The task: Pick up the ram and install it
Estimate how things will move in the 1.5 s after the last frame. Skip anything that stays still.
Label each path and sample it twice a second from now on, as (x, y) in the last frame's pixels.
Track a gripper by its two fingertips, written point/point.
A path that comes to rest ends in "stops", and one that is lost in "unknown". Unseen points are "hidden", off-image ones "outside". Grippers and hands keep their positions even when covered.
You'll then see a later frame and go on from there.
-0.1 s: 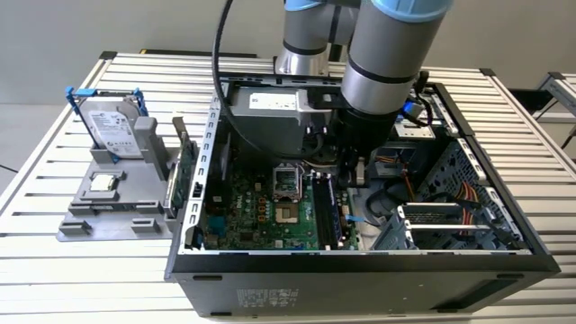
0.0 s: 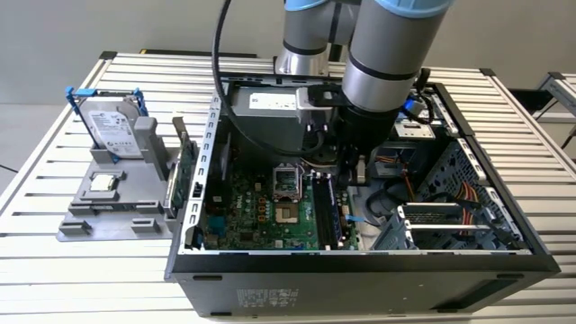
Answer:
gripper: (341, 185)/(341, 185) (343, 179)/(343, 179) (345, 173)/(345, 173) (347, 168)/(347, 168)

